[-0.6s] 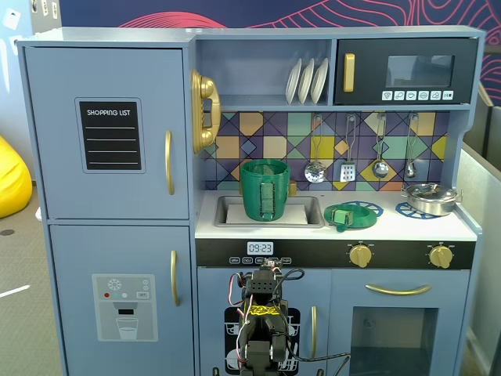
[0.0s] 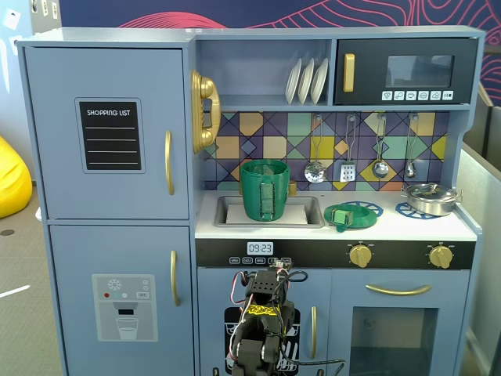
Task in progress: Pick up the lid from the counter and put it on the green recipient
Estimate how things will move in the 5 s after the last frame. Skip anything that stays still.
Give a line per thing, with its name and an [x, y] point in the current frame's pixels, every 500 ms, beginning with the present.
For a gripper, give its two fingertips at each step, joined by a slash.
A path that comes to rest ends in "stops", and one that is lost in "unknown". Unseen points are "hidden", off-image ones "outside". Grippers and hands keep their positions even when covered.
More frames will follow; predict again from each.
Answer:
green plastic lid: [351, 216] [351, 216] [351, 216] [351, 216] [352, 215] [320, 165] [275, 153] [264, 157] [265, 159] [265, 165] [265, 166]
black robot gripper: [274, 284]/[280, 284] [303, 251]/[314, 253] [331, 219]/[347, 222] [335, 217]/[352, 219] [338, 216]/[350, 218] [310, 167]/[323, 169] [270, 156]/[283, 157] [259, 159]/[274, 159] [261, 161]/[275, 161] [259, 166]/[276, 166] [254, 175]/[273, 175]

